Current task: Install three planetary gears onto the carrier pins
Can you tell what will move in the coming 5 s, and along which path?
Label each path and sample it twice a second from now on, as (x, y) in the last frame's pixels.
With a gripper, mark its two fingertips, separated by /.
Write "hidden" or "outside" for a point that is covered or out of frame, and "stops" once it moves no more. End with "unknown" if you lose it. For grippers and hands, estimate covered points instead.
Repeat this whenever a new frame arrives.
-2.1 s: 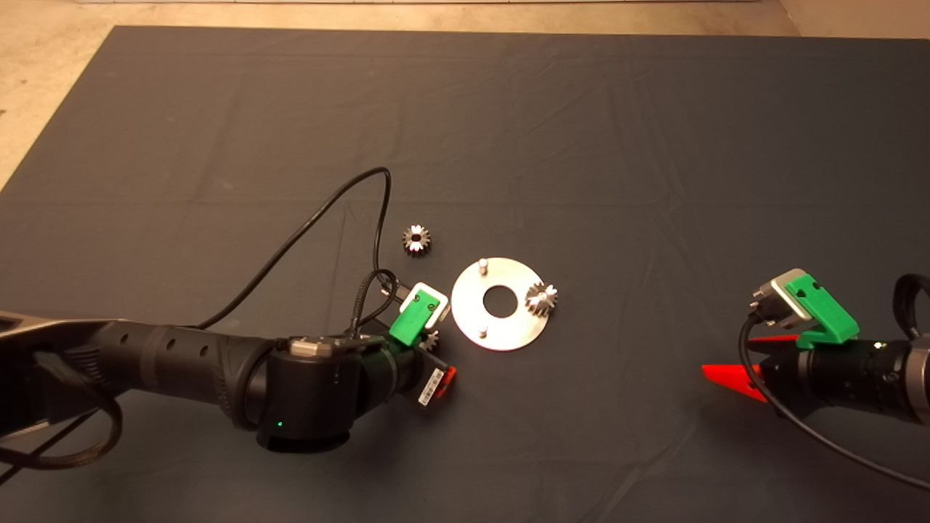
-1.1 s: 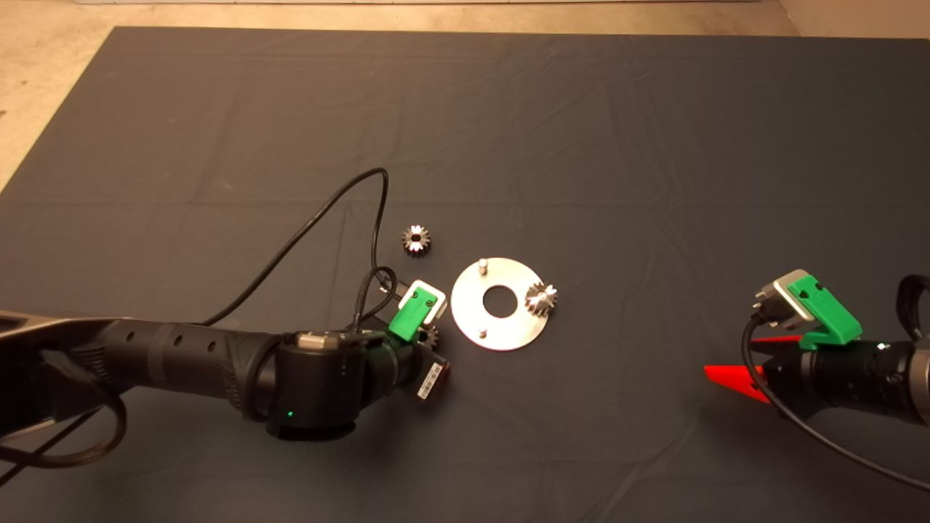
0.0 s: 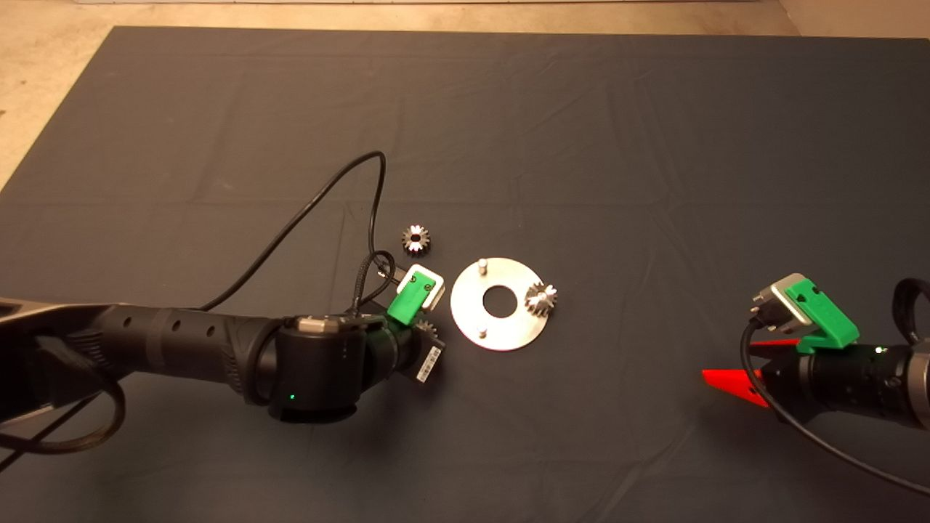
robot's left gripper: (402, 324)/(435, 343) (405, 326)/(432, 341) (408, 328)/(429, 339) (412, 332)/(432, 343) (415, 328)/(432, 338) (422, 321)/(439, 331) (445, 324)/(462, 336) (470, 329)/(486, 342) (475, 324)/(492, 336) (472, 317)/(488, 329) (481, 320)/(498, 332)

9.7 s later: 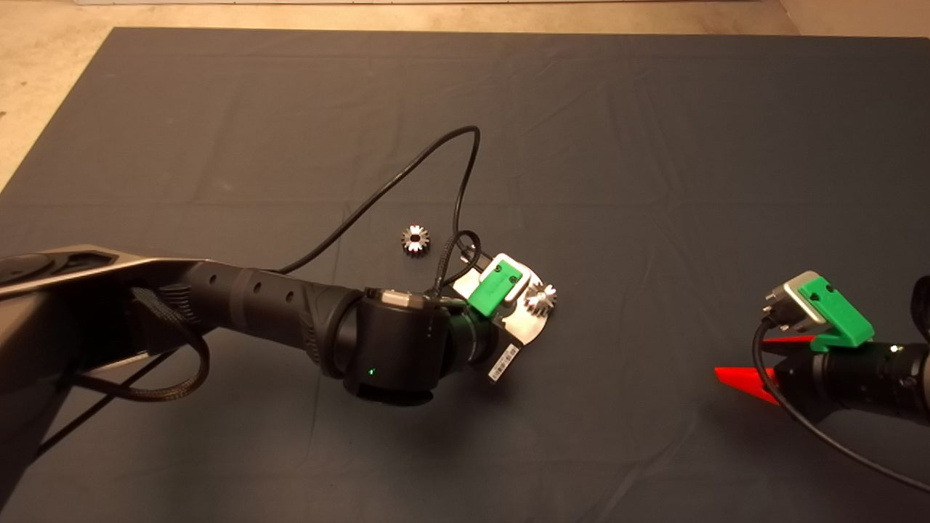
robot's left gripper: (481, 323)/(497, 335) (478, 321)/(494, 333) (474, 317)/(490, 329) (473, 316)/(488, 328) (473, 316)/(489, 328) (471, 315)/(491, 330) (467, 313)/(492, 332) (464, 303)/(493, 324) (462, 275)/(497, 302) (434, 265)/(469, 289) (401, 259)/(435, 283)
robot's right gripper: (721, 367)/(760, 346) (722, 367)/(760, 346) (722, 367)/(760, 346) (721, 367)/(759, 346) (721, 367)/(760, 346) (721, 367)/(759, 345) (721, 367)/(759, 345) (721, 367)/(759, 345) (723, 369)/(759, 344) (747, 357)/(783, 325) (769, 371)/(808, 341)

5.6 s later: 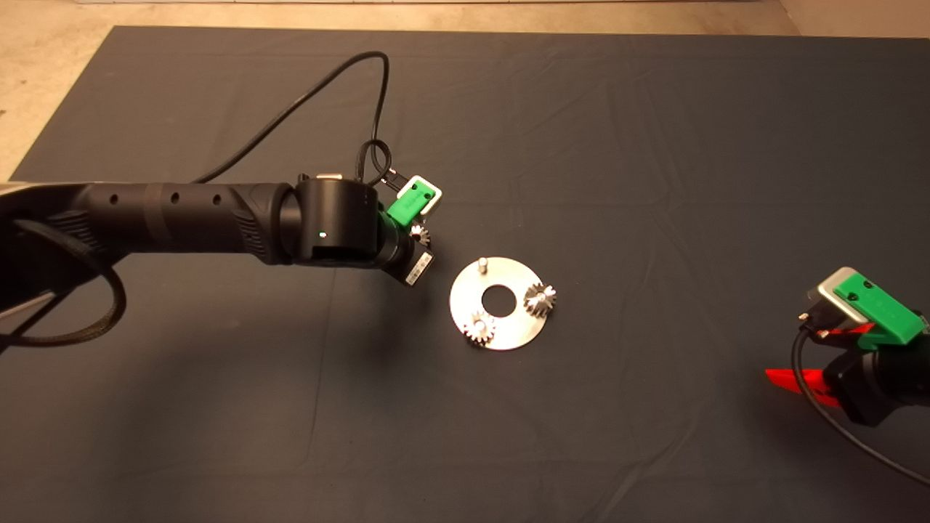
robot's left gripper: (388, 241)/(421, 262) (390, 231)/(422, 251) (397, 229)/(429, 248) (402, 225)/(433, 242) (401, 237)/(433, 254) (407, 244)/(436, 260) (409, 243)/(432, 256) (410, 244)/(427, 253) (413, 244)/(429, 252) stops
robot's right gripper: (773, 369)/(812, 339) (774, 367)/(814, 337) (776, 359)/(816, 329) (776, 360)/(817, 330) (791, 356)/(834, 327) (799, 355)/(843, 327) stops

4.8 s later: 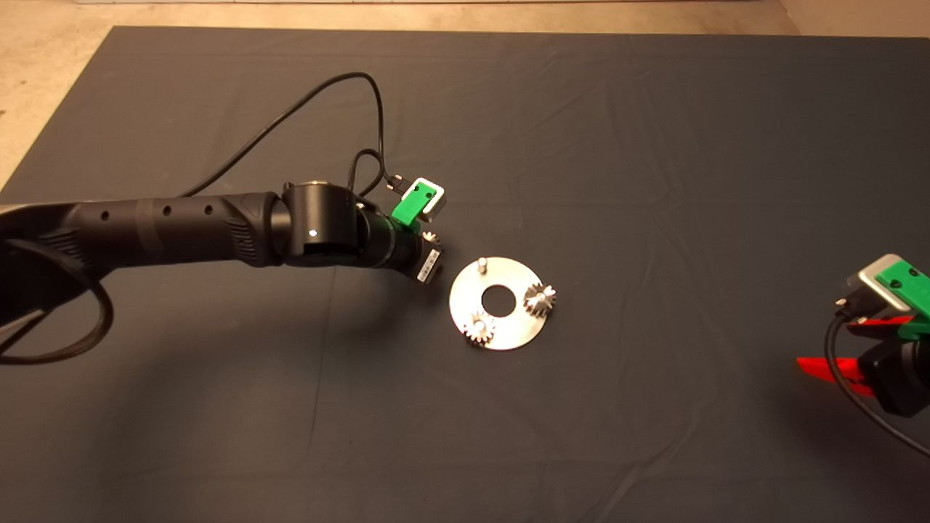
silver planetary gear: (423, 244) (428, 236) (450, 242) (484, 248) hidden hidden hidden hidden hidden hidden hidden
robot's left gripper: (421, 251)/(432, 257) (422, 242)/(433, 248) (444, 251)/(455, 258) (481, 258)/(492, 265) (486, 258)/(497, 266) (476, 257)/(487, 265) (483, 255)/(494, 264) (482, 256)/(492, 266) (476, 251)/(486, 260) (476, 259)/(486, 268) (477, 259)/(487, 268)
robot's right gripper: (805, 358)/(849, 330) (803, 358)/(848, 330) (804, 354)/(848, 326) (794, 351)/(837, 322) (798, 353)/(841, 324) (798, 354)/(841, 325) (798, 362)/(840, 333) (755, 401)/(787, 368) (725, 428)/(751, 390) stops

